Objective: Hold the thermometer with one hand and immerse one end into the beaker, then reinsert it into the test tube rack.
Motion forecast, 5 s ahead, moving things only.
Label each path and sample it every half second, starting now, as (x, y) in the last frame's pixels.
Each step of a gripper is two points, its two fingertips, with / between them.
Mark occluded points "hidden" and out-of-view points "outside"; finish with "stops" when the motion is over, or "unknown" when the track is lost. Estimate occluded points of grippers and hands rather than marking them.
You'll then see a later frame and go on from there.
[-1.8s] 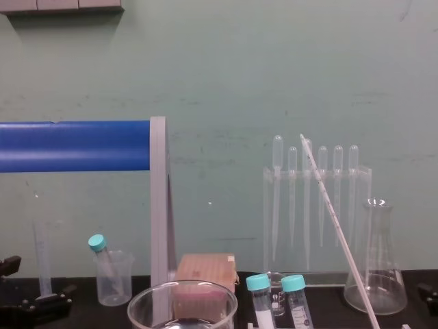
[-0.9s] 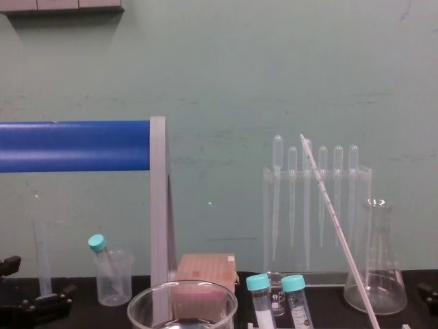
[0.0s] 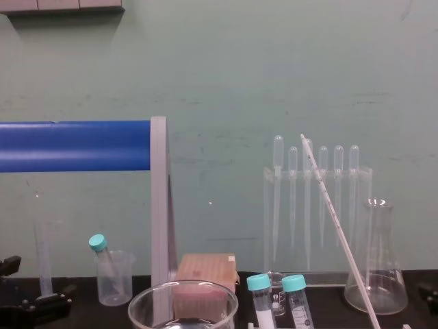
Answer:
right gripper: (432, 302)/(422, 289) (407, 171)/(411, 169) (359, 94)/(372, 98) (311, 121)/(327, 124) (294, 158)/(312, 159) (288, 181)/(307, 181) (288, 188)/(307, 187) (291, 188)/(308, 187) (298, 188)/(311, 187) (311, 188)/(317, 188) (313, 188)/(318, 188)

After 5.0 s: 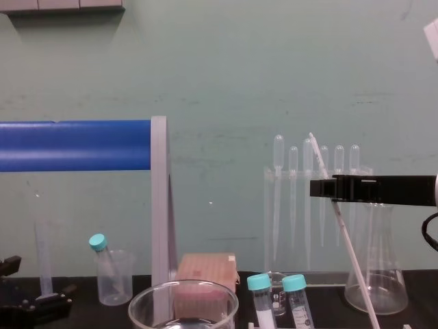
glass thermometer: (346, 237) (352, 207) (324, 103) (278, 125) (231, 147) (192, 168) (183, 185) (183, 196) stops
right gripper: (313, 188)/(318, 188) (320, 133)/(325, 134) (311, 10)/(316, 13) (261, 33)/(267, 35) (211, 55)/(217, 57) (169, 80)/(175, 81) (158, 111)/(164, 111) (156, 128)/(162, 127) stops

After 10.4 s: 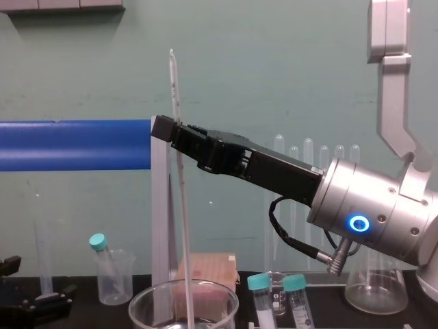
glass thermometer: (183, 194) (181, 184) (209, 115) (297, 137) (385, 159) (394, 176) (383, 201) (376, 213) (376, 213) (368, 216) (344, 233)
right gripper: (155, 127)/(162, 126) (153, 112)/(159, 112) (186, 5)/(192, 8) (276, 35)/(281, 36) (365, 64)/(371, 65) (370, 94)/(376, 95) (356, 135)/(361, 135) (350, 153)/(355, 153) (350, 153)/(355, 153) (343, 152)/(361, 152) (334, 151)/(363, 150)

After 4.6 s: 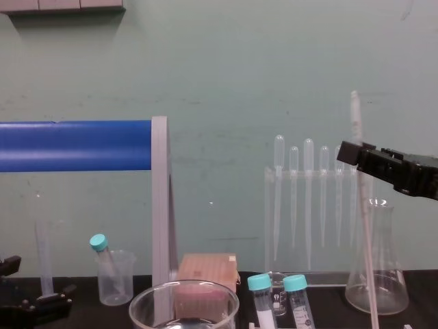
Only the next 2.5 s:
glass thermometer: (365, 217) (339, 237) stops
right gripper: (341, 151)/(363, 151) (333, 151)/(363, 149) (383, 169)/(406, 171) (413, 180)/(431, 184) outside outside

